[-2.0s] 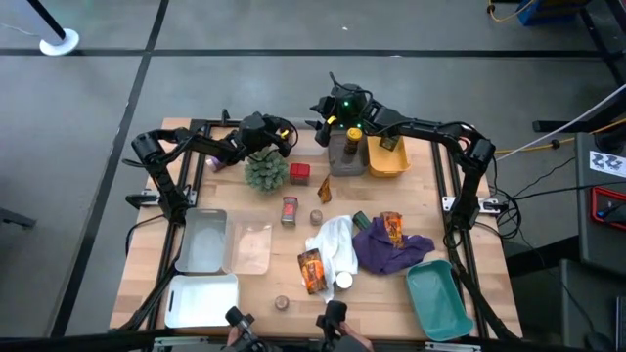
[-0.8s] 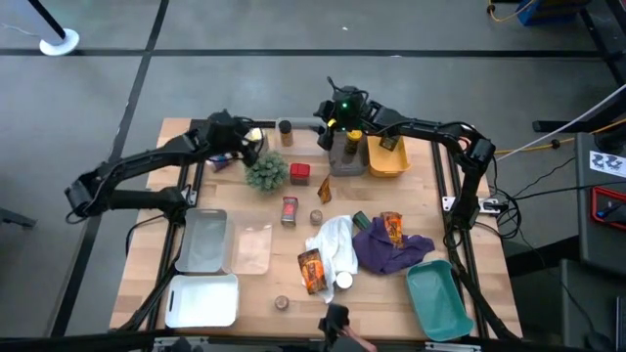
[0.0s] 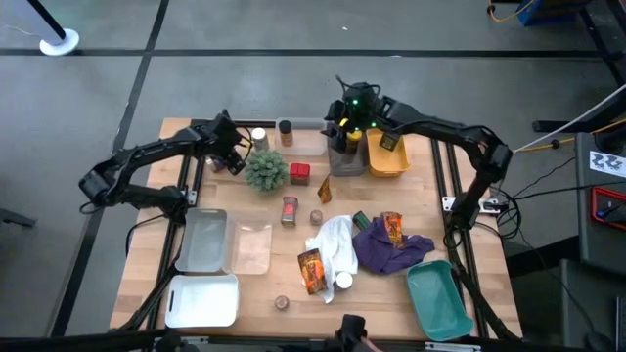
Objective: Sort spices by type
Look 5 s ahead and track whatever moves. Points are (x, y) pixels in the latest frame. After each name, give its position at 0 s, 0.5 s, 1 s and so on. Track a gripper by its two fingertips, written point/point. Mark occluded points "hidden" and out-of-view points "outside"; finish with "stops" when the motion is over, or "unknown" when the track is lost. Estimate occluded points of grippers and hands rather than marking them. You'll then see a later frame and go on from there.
purple spice jar with black cap: (220, 161) (220, 161) (220, 163) hidden hidden hidden (314, 125) (311, 128) (308, 133) stops
robot's left gripper: (228, 149)/(237, 159) (228, 155)/(235, 165) (228, 153)/(235, 161) (231, 132)/(240, 139) (266, 116)/(273, 123) (301, 115)/(308, 124) (316, 117)/(322, 127) (318, 118)/(324, 128) (318, 121)/(323, 131) (314, 121)/(320, 131) (312, 124)/(318, 134)
robot's right gripper: (322, 132)/(326, 120) (334, 124)/(338, 110) (341, 118)/(346, 103) (348, 112)/(354, 98) (343, 115)/(350, 103) (332, 112)/(339, 100) (321, 111)/(329, 101) (318, 116)/(325, 105) (316, 119)/(323, 108) (317, 115)/(325, 105) (316, 109)/(323, 99)

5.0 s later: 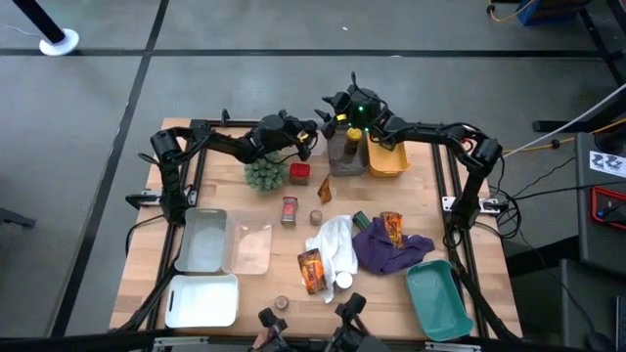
gray spice bottle with white cap: hidden hidden (260, 140) (260, 140) (260, 140) (260, 140) (260, 140) (260, 135) (260, 123) (244, 137) (231, 169)
robot's left gripper: (312, 124)/(318, 134) (310, 123)/(318, 135) (308, 114)/(316, 127) (272, 112)/(284, 123) (255, 123)/(266, 132) (251, 130)/(263, 139) (253, 131)/(265, 140) (258, 132)/(266, 139) (258, 117)/(266, 124) (248, 124)/(255, 133) (216, 179)/(221, 187)
robot's right gripper: (316, 109)/(323, 99) (316, 111)/(324, 100) (320, 111)/(328, 100) (338, 113)/(345, 101) (360, 110)/(369, 97) (372, 112)/(380, 99) (372, 113)/(380, 100) (373, 116)/(381, 103) (371, 124)/(378, 111) (365, 137)/(368, 123) (356, 142)/(360, 129)

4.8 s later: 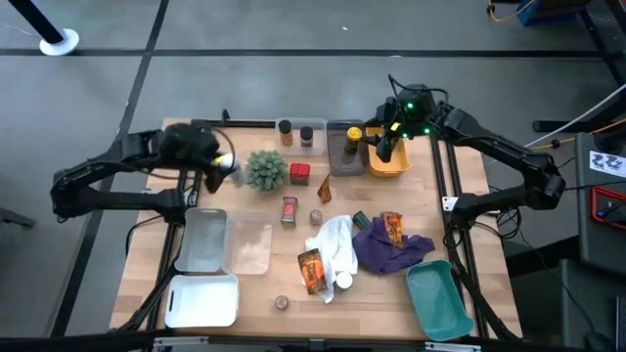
robot's left gripper: (228, 160)/(233, 170) (211, 199)/(216, 206) (206, 203)/(215, 211) (212, 211)/(222, 218) (209, 219)/(221, 223) (209, 226)/(224, 231) (205, 225)/(221, 231) (209, 222)/(224, 229) (218, 218)/(232, 227) (223, 213)/(237, 223) (227, 209)/(241, 219)
robot's right gripper: (359, 140)/(362, 127) (355, 143)/(358, 130) (355, 143)/(358, 130) (355, 143)/(358, 130) (355, 143)/(358, 130) (355, 143)/(358, 130) (355, 146)/(356, 133) (346, 161)/(344, 147) (331, 183)/(326, 169) (326, 189)/(321, 176) (327, 192)/(322, 182)

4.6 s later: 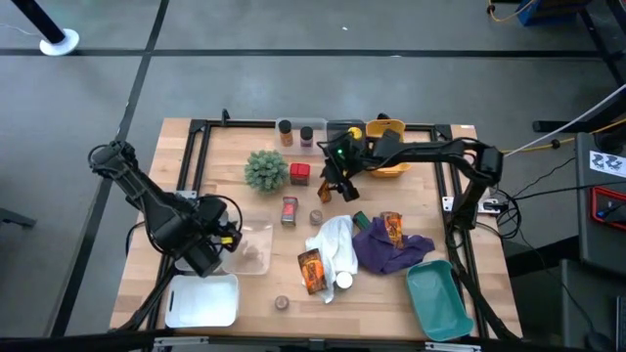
orange-brown spice pouch: (325, 190) (326, 188) (327, 187) (339, 191) (364, 212) (393, 249) (424, 268) (431, 285) (428, 294) (425, 299) (427, 301)
robot's left gripper: (224, 212)/(237, 222) (231, 209)/(244, 220) (240, 197)/(252, 208) (246, 176)/(259, 188) (274, 165)/(284, 181) (284, 167)/(292, 183) (284, 168)/(292, 183) (291, 179)/(299, 194) (287, 186)/(297, 198) (286, 194)/(297, 206) (283, 196)/(296, 205)
robot's right gripper: (326, 190)/(321, 177) (326, 191)/(323, 183) (329, 189)/(329, 189) (343, 182)/(342, 182) (369, 211)/(369, 211) (397, 253)/(398, 253) (430, 272)/(430, 272) (438, 290)/(438, 290) (434, 298)/(435, 297) stops

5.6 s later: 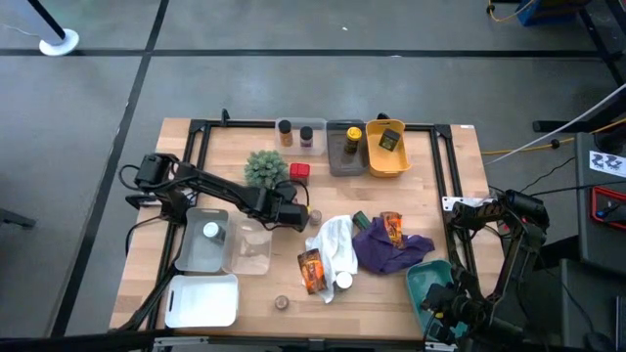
spice tin with red lid: hidden hidden hidden hidden hidden (288, 203) (288, 205) (289, 207) (285, 208) (280, 210) (274, 212)
robot's left gripper: (284, 204)/(297, 212) (287, 205)/(298, 214) (290, 206)/(296, 213) (293, 196)/(299, 204) (283, 190)/(290, 199) (283, 196)/(290, 206) (285, 199)/(291, 210) (285, 200)/(292, 211) (285, 200)/(292, 211) (287, 199)/(294, 210) (272, 210)/(278, 219)
robot's right gripper: (433, 301)/(437, 293) (432, 300)/(436, 291) (421, 278)/(424, 268) (410, 263)/(413, 252) (388, 222)/(393, 213) (368, 179)/(373, 171) (324, 195)/(325, 185) (305, 197)/(306, 187) (302, 198)/(303, 188) (299, 200)/(298, 190) (310, 192)/(311, 182)

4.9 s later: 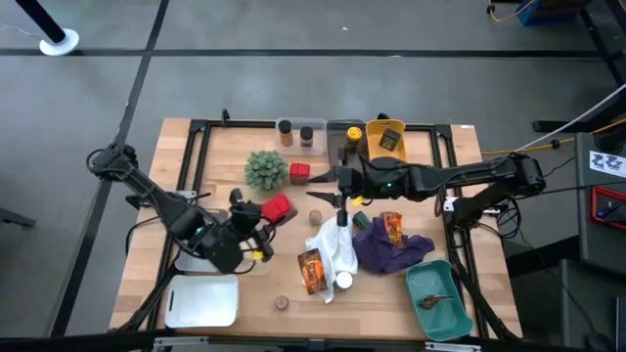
gray spice bottle with white cap: hidden hidden hidden (216, 232) (215, 233) hidden (199, 247) stops
spice tin with red lid: (276, 211) (268, 217) (260, 223) (257, 228) (259, 229) (260, 227) (260, 225) (260, 225) hidden hidden hidden
robot's left gripper: (278, 206)/(284, 216) (253, 219)/(259, 227) (251, 226)/(258, 233) (259, 227)/(266, 234) (258, 227)/(266, 234) (258, 227)/(265, 234) (258, 222)/(266, 229) (258, 222)/(266, 229) (259, 217)/(269, 226) (263, 222)/(270, 228) (265, 220)/(272, 225)
robot's right gripper: (307, 193)/(307, 182) (321, 189)/(321, 179) (321, 188)/(322, 178) (321, 188)/(322, 178) (321, 188)/(322, 178) (322, 189)/(322, 179) (322, 189)/(322, 179) stops

